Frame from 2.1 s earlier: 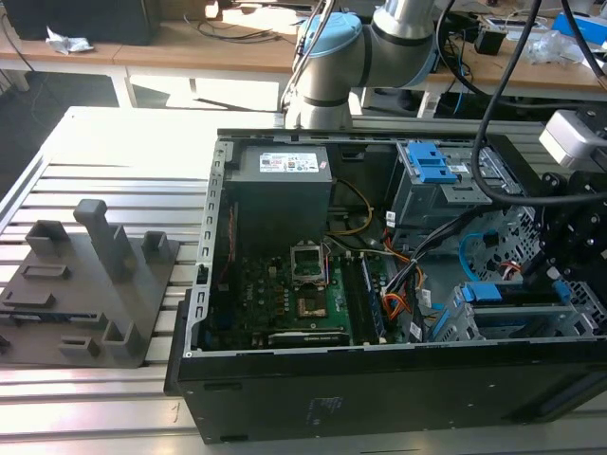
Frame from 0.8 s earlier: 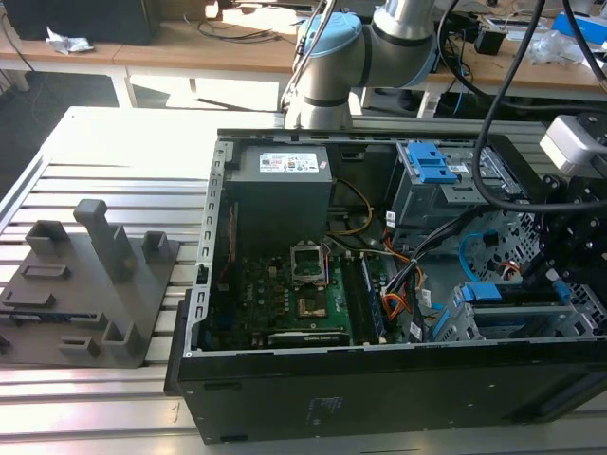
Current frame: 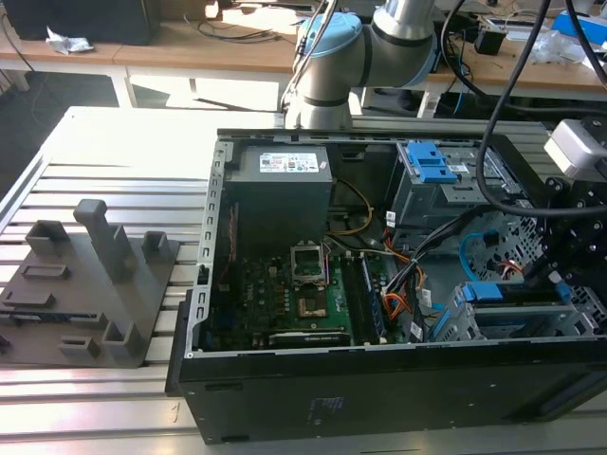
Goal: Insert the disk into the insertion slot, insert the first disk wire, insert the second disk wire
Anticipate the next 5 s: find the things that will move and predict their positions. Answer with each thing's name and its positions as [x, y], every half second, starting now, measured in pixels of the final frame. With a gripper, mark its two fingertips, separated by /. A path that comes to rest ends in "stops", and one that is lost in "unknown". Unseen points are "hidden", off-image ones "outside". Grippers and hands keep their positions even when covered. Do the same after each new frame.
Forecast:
gripper: [533, 277]/[536, 283] [532, 278]/[535, 284] [532, 272]/[539, 284] [554, 253]/[554, 253] [568, 234]/[569, 235] [568, 234]/[569, 234] [568, 234]/[569, 234] [568, 233]/[569, 235] [563, 228]/[571, 239] [523, 213]/[529, 224] [501, 218]/[507, 228]

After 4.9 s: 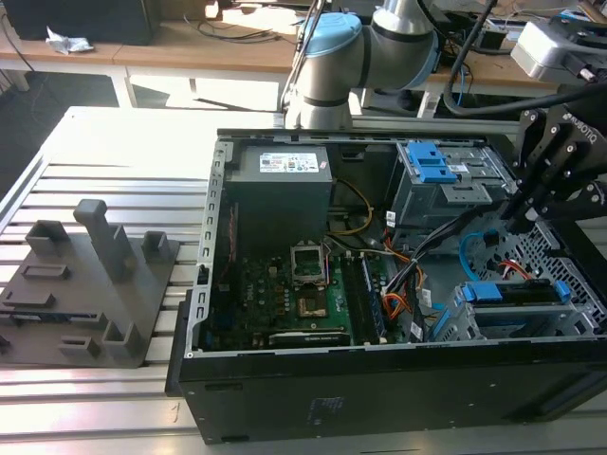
blue SATA cable with black connector: [473, 250] [473, 250] [473, 250] [474, 251] [474, 251] [474, 251] [476, 257] [479, 262] [482, 263] stops
gripper: [505, 217]/[511, 227] [491, 221]/[496, 232] [481, 229]/[487, 239] [480, 235]/[487, 246] [481, 236]/[487, 246] [482, 239]/[485, 243] [488, 253]/[491, 258] [499, 267]/[502, 272] [502, 271]/[505, 276] stops

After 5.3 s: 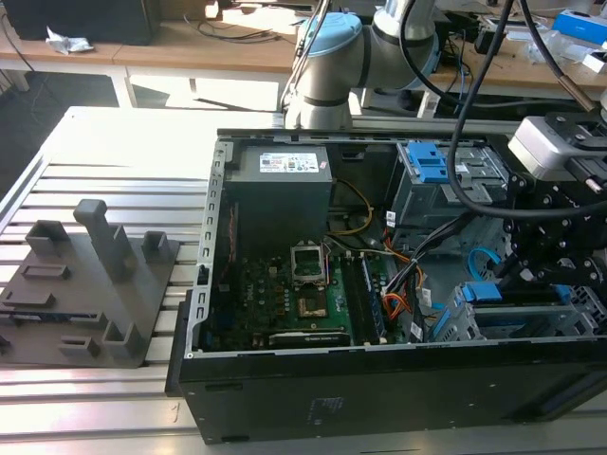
gripper: [504, 276]/[507, 281] [508, 276]/[511, 281] [510, 276]/[514, 281] [512, 276]/[516, 281] [512, 277]/[516, 282] [512, 278]/[515, 283] [511, 278]/[514, 283] [510, 274]/[517, 285] [519, 261]/[525, 272] [530, 252]/[530, 252] [531, 250]/[531, 251]

